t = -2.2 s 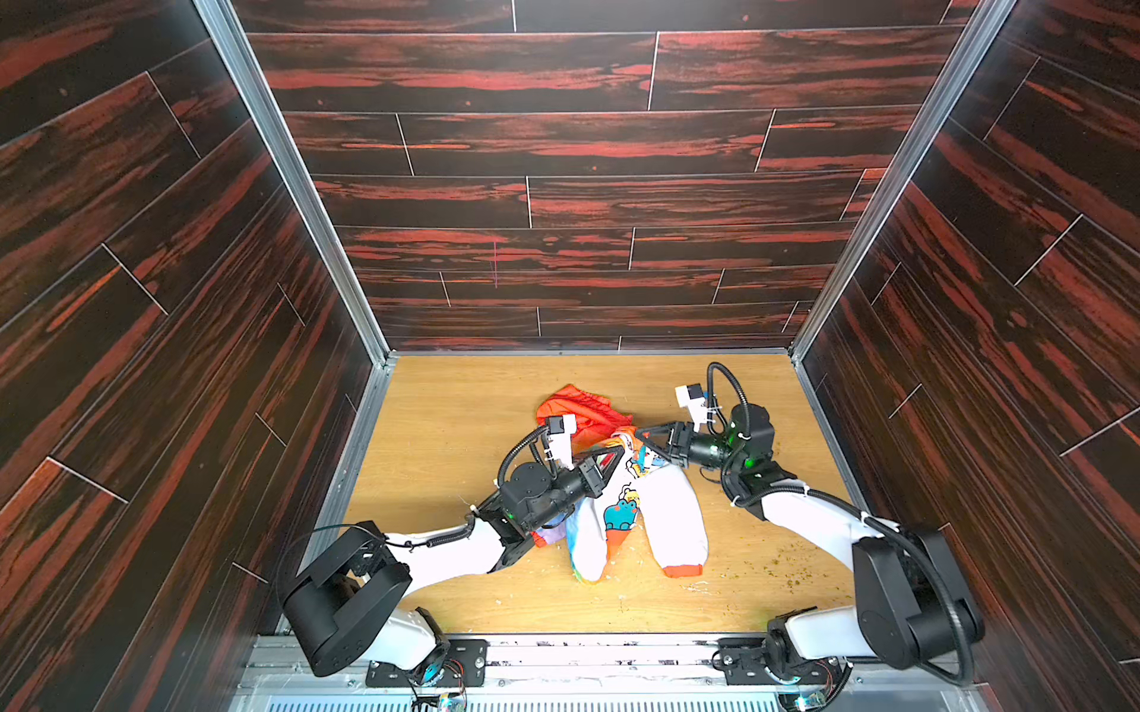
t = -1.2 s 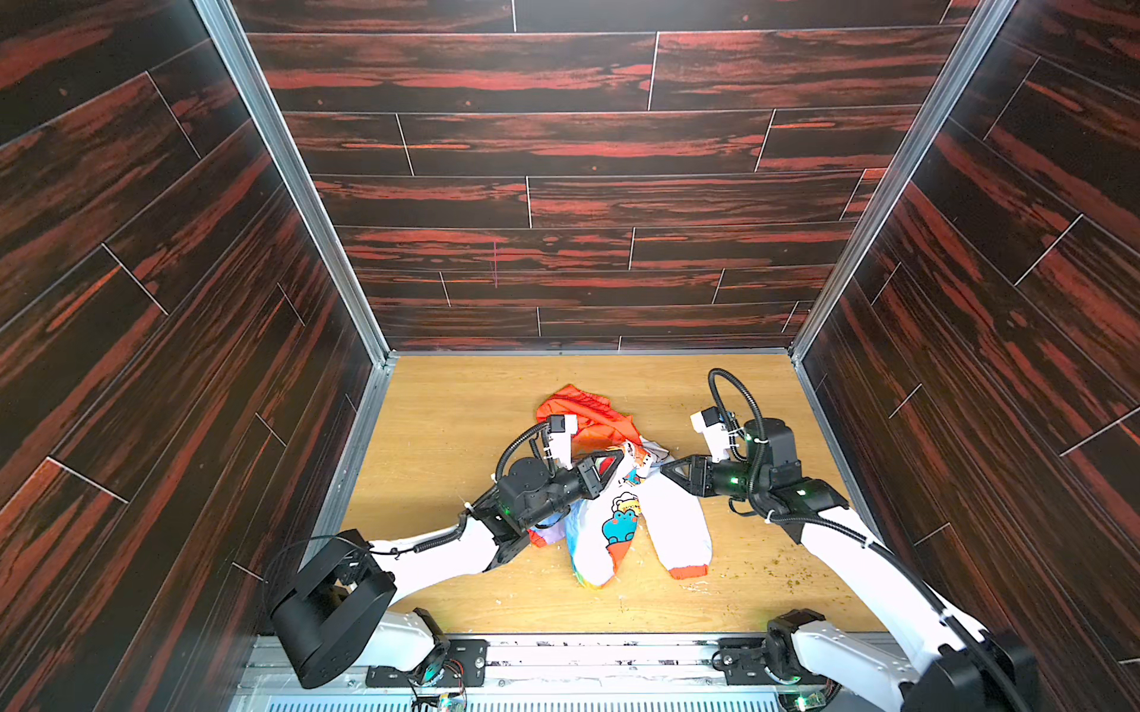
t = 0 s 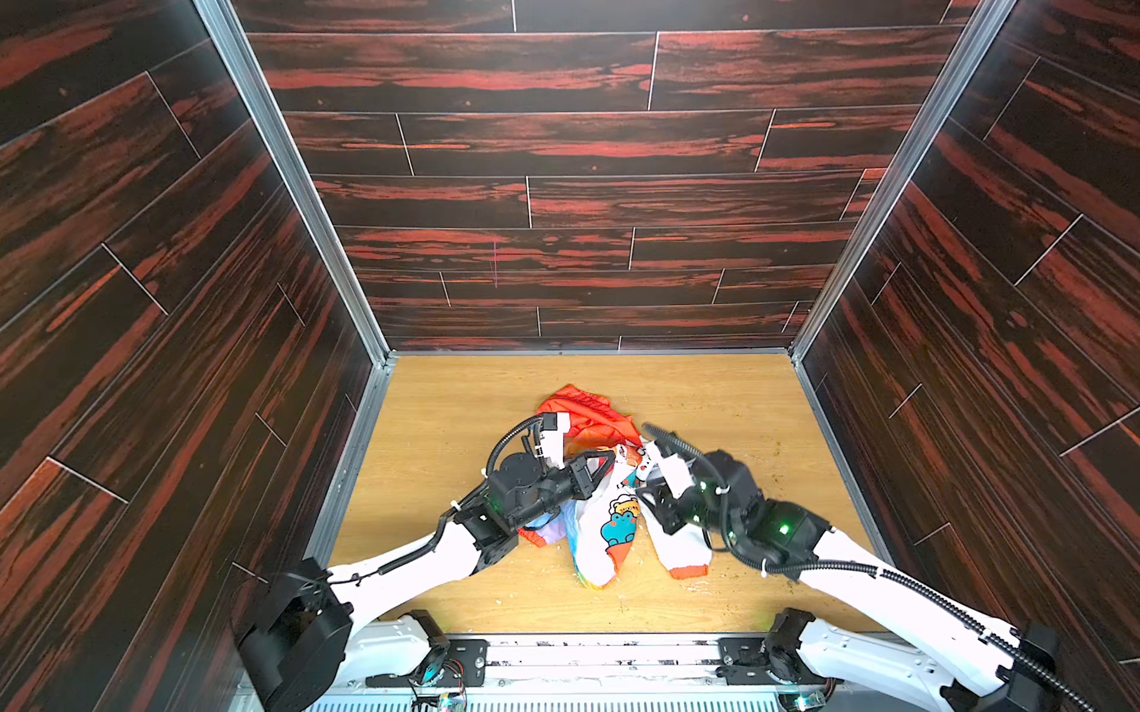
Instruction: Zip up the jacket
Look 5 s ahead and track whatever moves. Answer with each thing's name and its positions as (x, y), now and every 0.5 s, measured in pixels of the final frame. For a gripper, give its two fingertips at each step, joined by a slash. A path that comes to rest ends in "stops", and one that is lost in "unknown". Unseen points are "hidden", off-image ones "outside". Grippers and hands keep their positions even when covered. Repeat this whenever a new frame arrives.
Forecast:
robot's right gripper: (636, 493)/(646, 486) (621, 484)/(630, 473) (618, 493)/(626, 482) (614, 478)/(627, 461) (614, 478)/(625, 463) (618, 485)/(630, 470) (621, 468)/(634, 463) (628, 471)/(634, 475) stops

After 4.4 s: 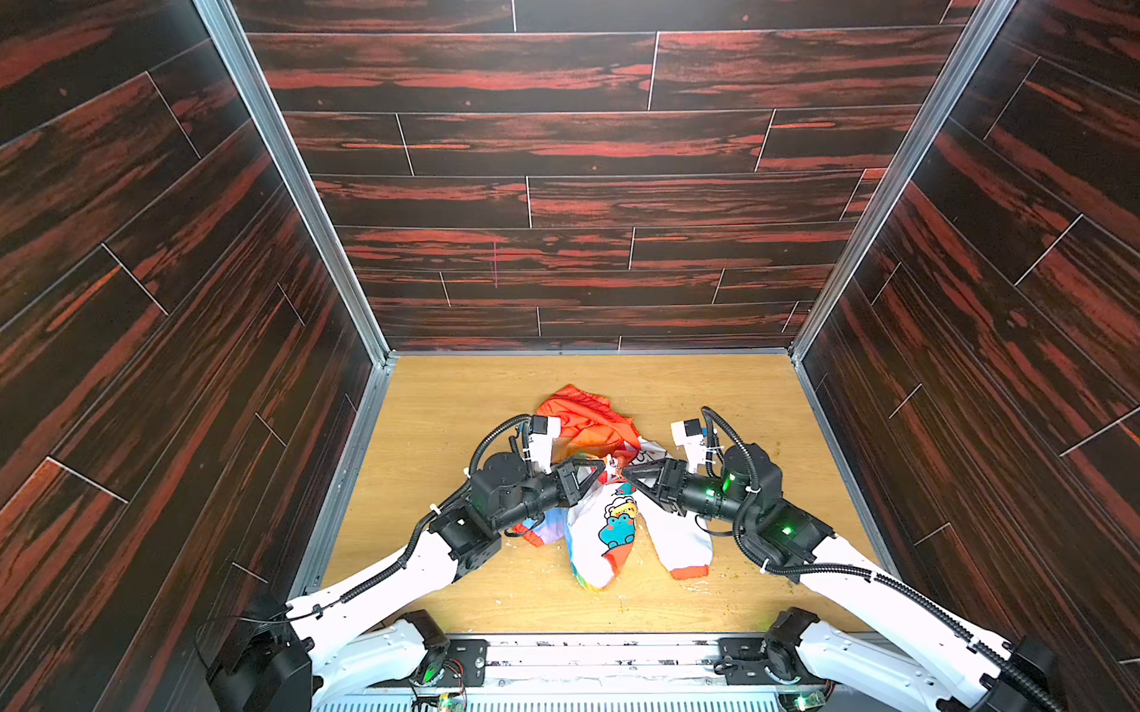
robot's right gripper: (623, 471)/(628, 477) (621, 469)/(626, 475) (618, 468)/(622, 474) (616, 471)/(620, 476) (616, 478)/(620, 483) (616, 476)/(620, 481) (617, 482)/(621, 487) (618, 481)/(622, 486) (619, 480)/(623, 485) (620, 481)/(624, 487) (649, 443)/(670, 456)

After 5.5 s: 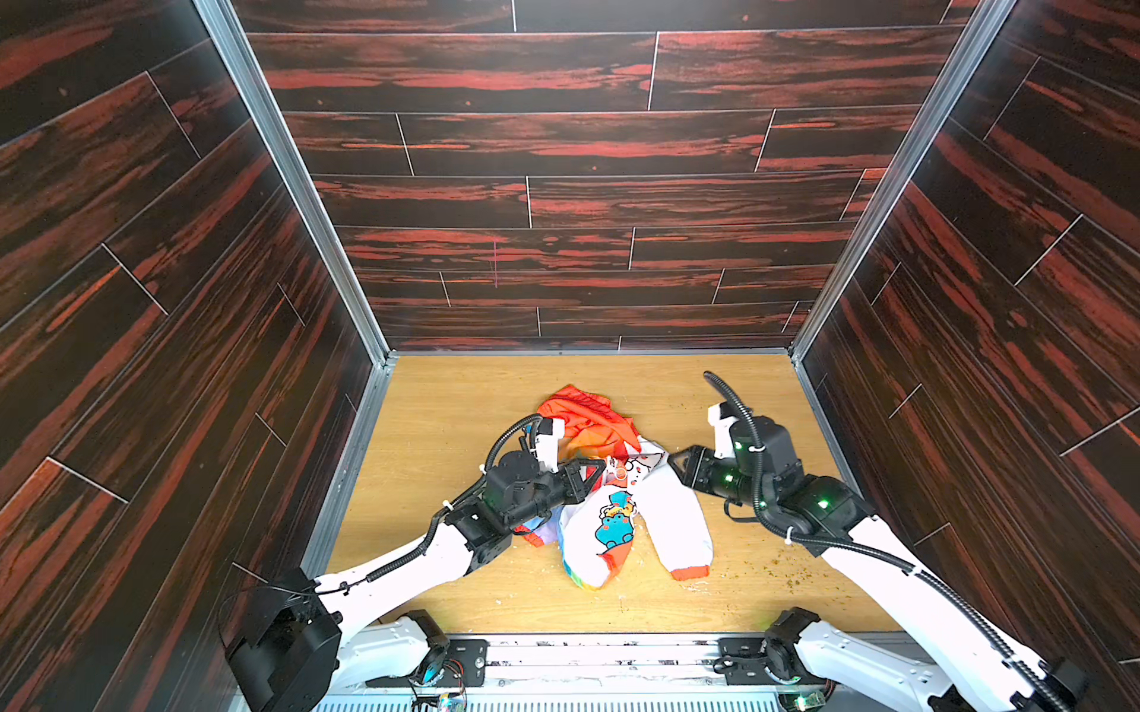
robot's left gripper: (604, 464)/(604, 464) (602, 466)/(603, 466) (598, 476)/(599, 476) (574, 512)/(575, 512) stops
robot's right gripper: (669, 459)/(683, 463) (632, 468)/(638, 470) (618, 477)/(625, 480) (596, 508)/(603, 510) (584, 518)/(591, 521) stops

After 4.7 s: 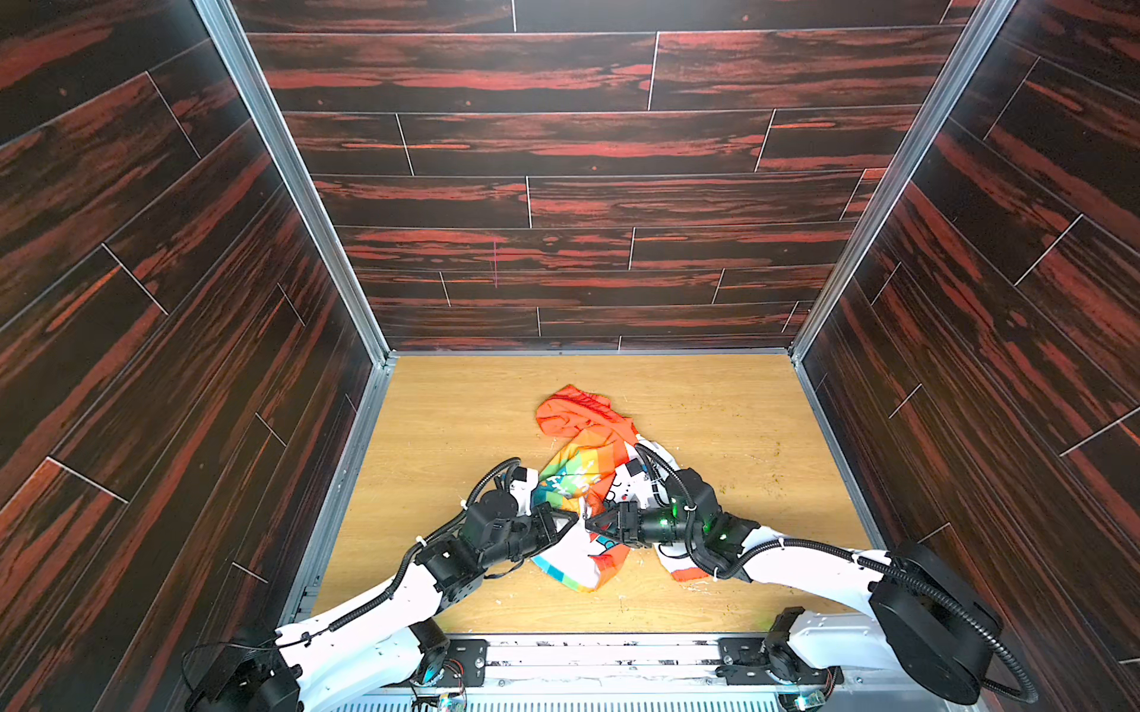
robot's left gripper: (577, 519)/(577, 518) (577, 519)/(578, 519) (577, 520)/(578, 519) (580, 501)/(580, 500) (595, 468)/(595, 468) (606, 447)/(606, 447) (612, 426)/(613, 426) (617, 425)/(617, 425) stops
robot's right gripper: (586, 525)/(592, 528) (587, 527)/(593, 530) (590, 524)/(596, 527) (624, 489)/(627, 492) (652, 474)/(655, 480) (689, 430)/(701, 446) (703, 427)/(710, 432) (693, 434)/(693, 434) (673, 427)/(674, 440) (648, 422)/(647, 432) (645, 417)/(643, 426)

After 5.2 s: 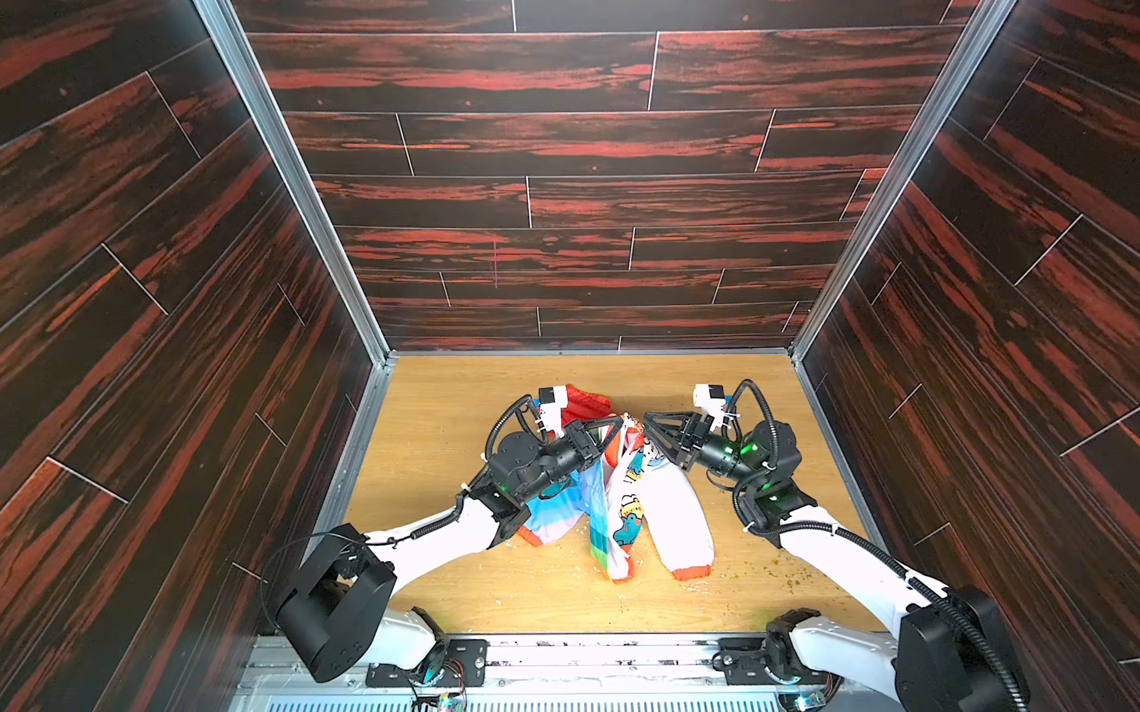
robot's left gripper: (621, 420)/(621, 420) (621, 421)/(622, 421) (621, 421)/(622, 421) (621, 421)/(622, 421) (612, 437)/(613, 436) (595, 470)/(595, 470) (584, 487)/(584, 487) (570, 494)/(577, 490) (564, 485)/(571, 480) stops
robot's right gripper: (644, 416)/(643, 425) (644, 415)/(643, 421) (638, 422)/(637, 425) (636, 427)/(636, 427) (630, 429)/(630, 429) (610, 461)/(610, 462) (600, 472)/(600, 472) (591, 472)/(591, 472) (582, 474)/(582, 474) stops

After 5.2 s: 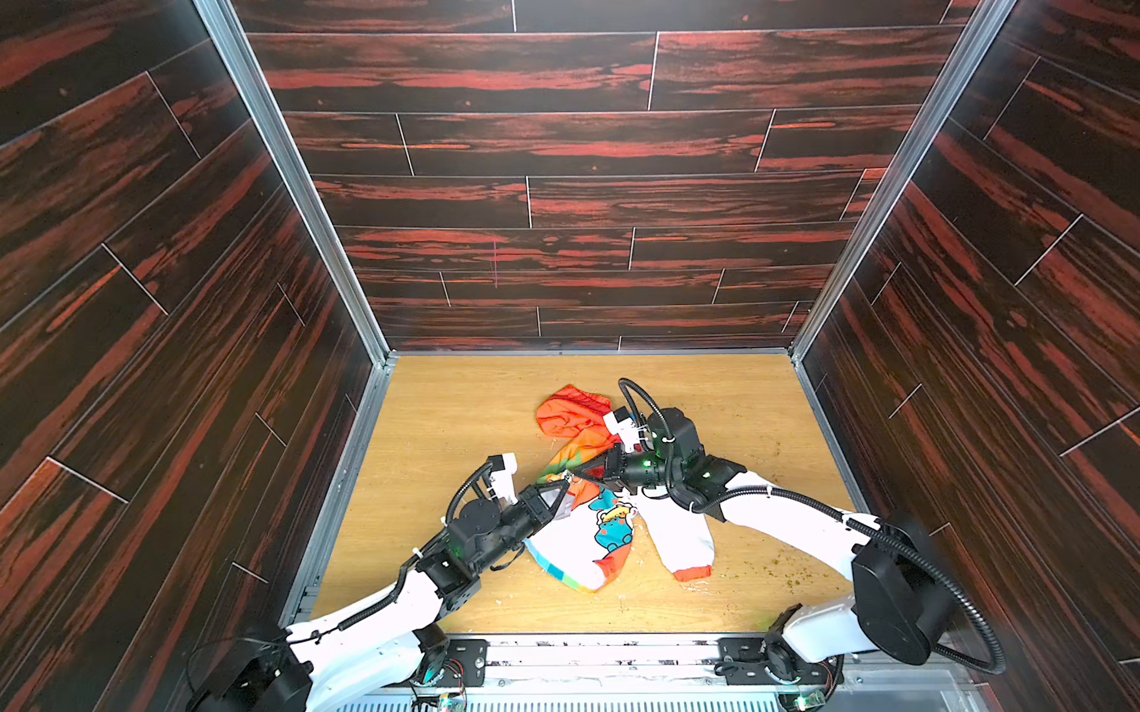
robot's right gripper: (576, 471)/(576, 471) (577, 474)/(577, 474) (579, 473)/(579, 473) (591, 459)/(591, 459) (584, 484)/(595, 490) (582, 490)/(589, 509) (576, 475)/(579, 489) stops

